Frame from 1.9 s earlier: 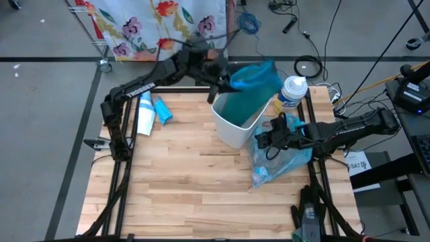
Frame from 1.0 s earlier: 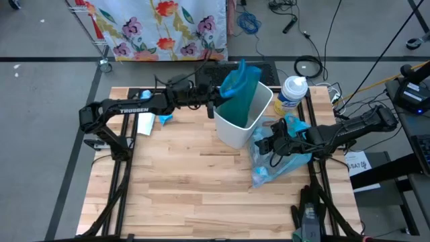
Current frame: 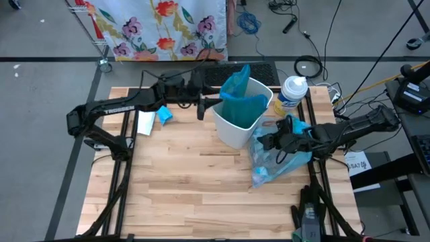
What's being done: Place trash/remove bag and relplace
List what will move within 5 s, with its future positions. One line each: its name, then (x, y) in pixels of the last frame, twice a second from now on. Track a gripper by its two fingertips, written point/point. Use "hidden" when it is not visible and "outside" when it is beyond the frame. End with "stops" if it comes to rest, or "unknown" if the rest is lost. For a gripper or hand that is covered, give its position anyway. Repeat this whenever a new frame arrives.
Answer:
blue trash bag liner: (241, 101) (243, 99) (244, 98) (244, 98) (240, 100) (227, 118) (224, 122) stops
white trash bin: (241, 113) (241, 113) (241, 113) (241, 113) (236, 115) (224, 130) (220, 133) stops
robot's left gripper: (221, 94)/(223, 101) (207, 85)/(209, 94) (199, 97)/(201, 103) (207, 101)/(207, 101) (212, 110)/(212, 110) (204, 124)/(204, 124) (187, 106)/(187, 106) (185, 79)/(185, 79) (189, 77)/(189, 81) (201, 85)/(202, 88) (207, 102)/(208, 104)
robot's right gripper: (257, 138)/(261, 138) (269, 122)/(273, 122) (279, 114)/(283, 114) (274, 101)/(274, 101) (259, 96)/(259, 96) (244, 109)/(244, 109) (262, 106)/(262, 106) (268, 88)/(268, 88) (253, 96)/(253, 96) stops

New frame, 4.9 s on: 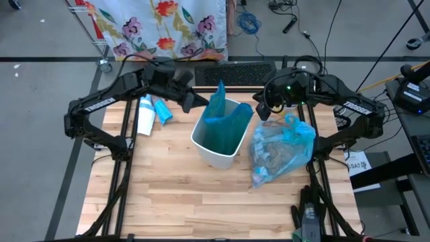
blue trash bag liner: (225, 122) (226, 122) (221, 123) (212, 123) (211, 122) (215, 123) stops
robot's left gripper: (207, 101)/(208, 102) (209, 103)/(210, 104) (209, 116)/(210, 118) (200, 122)/(201, 122) (195, 122)/(195, 122) (199, 120)/(199, 120) (191, 118)/(191, 118) (196, 116)/(196, 118) (194, 108)/(195, 113) (204, 112)/(207, 114) (195, 108)/(199, 110)
robot's right gripper: (253, 97)/(253, 97) (253, 97)/(253, 97) (240, 129)/(240, 129) (221, 148)/(221, 148) (223, 117)/(223, 117) (208, 116)/(208, 116) (234, 117)/(234, 117) (220, 117)/(220, 117) stops

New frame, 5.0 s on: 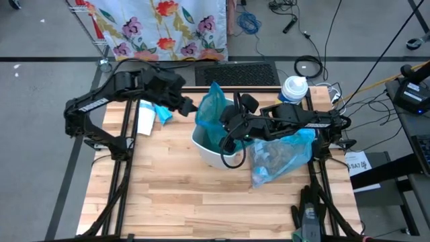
blue trash bag liner: (218, 121) (218, 121) (217, 119) (213, 114) (212, 118) (215, 120) (216, 119) (219, 119) (225, 120) (229, 120) (228, 117)
robot's left gripper: (195, 108)/(199, 110) (200, 112)/(204, 113) (199, 112)/(200, 112) (193, 100)/(193, 100) (191, 109)/(191, 109) (189, 109)/(189, 109) (188, 107)/(188, 107) (192, 107)/(192, 107) (198, 105)/(198, 105) (210, 112)/(210, 112) (197, 93)/(197, 93)
robot's right gripper: (221, 119)/(221, 119) (221, 119)/(221, 119) (222, 128)/(222, 128) (202, 146)/(202, 146) (203, 110)/(203, 110) (231, 120)/(231, 120) (234, 118)/(234, 118) (253, 107)/(253, 107) (265, 113)/(265, 113) (247, 112)/(247, 112) (260, 112)/(260, 112)

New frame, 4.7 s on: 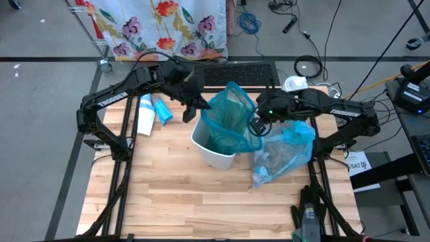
blue trash bag liner: (230, 119) (226, 116) (221, 114) (220, 115) (221, 118) (223, 120) (223, 120) (221, 121) (217, 124) stops
robot's left gripper: (209, 108)/(209, 108) (194, 93)/(194, 93) (195, 90)/(195, 90) (204, 95)/(204, 95) (204, 107)/(204, 107) (199, 115)/(199, 115) (211, 100)/(211, 100) (207, 104)/(207, 104) (203, 113)/(203, 113) (202, 121)/(202, 121) (200, 118)/(200, 118)
robot's right gripper: (257, 113)/(257, 113) (258, 108)/(258, 108) (236, 106)/(236, 106) (250, 107)/(250, 107) (257, 116)/(257, 116) (257, 117)/(257, 117) (250, 106)/(250, 106) (250, 115)/(250, 115) (244, 128)/(244, 128) (246, 134)/(246, 134) (249, 130)/(249, 130)

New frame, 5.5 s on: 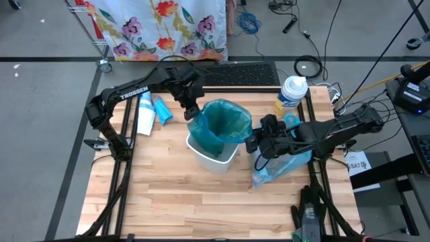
blue trash bag liner: (220, 125) (220, 126) (219, 126) (219, 127) (218, 130) (217, 132) (217, 135) stops
robot's left gripper: (199, 113)/(200, 117) (191, 98)/(192, 103) (175, 96)/(176, 101) (169, 110)/(170, 114) (171, 111)/(171, 116) (171, 115)/(170, 120) (178, 136)/(177, 141) (196, 144)/(196, 151) (201, 151)/(200, 158) (189, 142)/(188, 149) (184, 136)/(184, 143)
robot's right gripper: (250, 131)/(250, 131) (254, 131)/(254, 131) (251, 127)/(251, 127) (213, 126)/(213, 126) (191, 147)/(191, 147) (194, 163)/(194, 163) (199, 171)/(199, 171) (201, 177)/(201, 177) (193, 176)/(193, 176) (190, 167)/(190, 167) (196, 168)/(196, 168)

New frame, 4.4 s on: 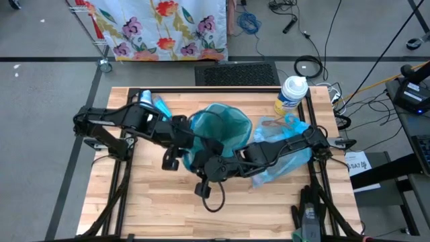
blue trash bag liner: (218, 135) (220, 135) (221, 135) (224, 136) (229, 137) (234, 138) (236, 138) (238, 138) (237, 138) (238, 140) (242, 145)
white trash bin: (218, 138) (220, 138) (221, 137) (224, 137) (229, 138) (234, 138) (236, 138) (237, 138) (236, 138) (238, 140) (241, 145)
robot's left gripper: (191, 146)/(190, 153) (184, 138)/(184, 145) (188, 140)/(187, 147) (196, 149)/(196, 155) (203, 148)/(203, 154) (213, 152)/(213, 158) (217, 155)/(218, 161) (216, 152)/(216, 158) (211, 147)/(212, 153) (209, 146)/(209, 152) (208, 146)/(208, 152)
robot's right gripper: (189, 169)/(190, 169) (194, 169)/(194, 169) (215, 158)/(215, 158) (228, 163)/(228, 163) (237, 166)/(237, 166) (236, 171)/(236, 171) (247, 184)/(247, 184) (253, 180)/(253, 180) (249, 157)/(249, 157) (255, 156)/(255, 156) (267, 153)/(267, 153)

